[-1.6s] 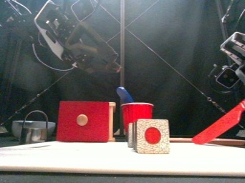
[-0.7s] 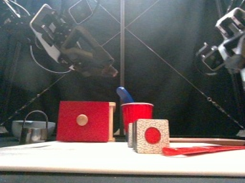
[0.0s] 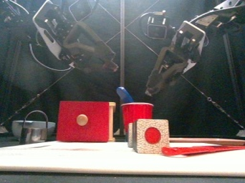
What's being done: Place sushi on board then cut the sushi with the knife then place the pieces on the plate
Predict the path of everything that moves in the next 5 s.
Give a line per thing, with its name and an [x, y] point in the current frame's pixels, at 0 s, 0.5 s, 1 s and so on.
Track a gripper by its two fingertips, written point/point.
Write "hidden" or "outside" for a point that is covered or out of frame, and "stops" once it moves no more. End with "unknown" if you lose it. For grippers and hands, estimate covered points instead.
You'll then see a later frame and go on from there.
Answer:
sushi piece with red centre: hidden hidden hidden hidden [171, 119] [178, 125] [175, 135] stops
left gripper: [115, 56]/[117, 69] [108, 53]/[110, 66] [100, 51]/[103, 64] [98, 53]/[101, 66] [98, 57]/[100, 70] [98, 61]/[100, 73] [98, 62]/[99, 74] [98, 62]/[99, 74] [99, 64]/[100, 76] [99, 67]/[100, 79] [99, 67]/[101, 79]
right gripper: [149, 95]/[147, 92] [146, 112]/[144, 109] [143, 128]/[141, 126] [154, 126]/[153, 124] [171, 117]/[171, 116] [176, 124]/[180, 124] [172, 129]/[179, 129] [170, 112]/[174, 112] [157, 108]/[154, 105] [142, 116]/[139, 113] [139, 122]/[137, 119]

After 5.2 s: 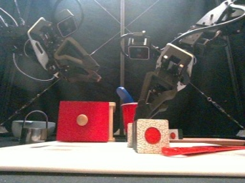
sushi piece with green centre: [140, 135] [140, 134] [192, 121] [191, 126] [190, 132] [190, 135] stops
sushi piece with green centre: [147, 136] [147, 136] [147, 136] [147, 136] [147, 136] [147, 136] [147, 136] [147, 136] [147, 136] [153, 132] [175, 124]
left gripper: [99, 67]/[101, 79] [99, 70]/[100, 81] [98, 72]/[99, 83] [98, 72]/[99, 83] [98, 72]/[99, 84] [98, 73]/[99, 84] [102, 74]/[102, 85] [107, 73]/[107, 84] [107, 72]/[107, 83] [106, 73]/[106, 84] [103, 77]/[104, 87]
right gripper: [139, 125]/[138, 122] [142, 132]/[140, 130] [192, 120]/[194, 118] [190, 123]/[194, 122] [189, 127]/[195, 126] [185, 116]/[188, 115] [168, 101]/[164, 99] [147, 116]/[144, 113] [148, 127]/[145, 124] [156, 130]/[153, 127] [176, 123]/[176, 121]

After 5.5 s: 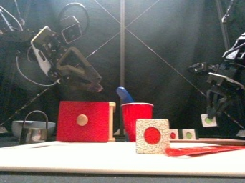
sushi piece with green centre: [209, 120] [205, 131] [205, 135] stops
sushi piece with red centre: [152, 136] [152, 136] [152, 136] [152, 136] [152, 136] [152, 136] [158, 119] [200, 117] [214, 122] [217, 126] [221, 130]
left gripper: [101, 79]/[102, 89] [103, 77]/[103, 88] [103, 76]/[103, 87] [107, 74]/[107, 85] [108, 73]/[108, 84] [109, 72]/[109, 83] [107, 74]/[107, 84] [104, 74]/[104, 85] [103, 74]/[103, 85] [101, 73]/[101, 84] [100, 73]/[100, 84]
right gripper: [210, 119]/[214, 118] [205, 129]/[210, 128] [201, 125]/[209, 124] [187, 102]/[185, 100] [174, 112]/[168, 107] [161, 130]/[155, 124] [160, 117]/[158, 114] [200, 116]/[201, 114] [213, 121]/[216, 119] [215, 125]/[221, 124] [217, 129]/[225, 129]

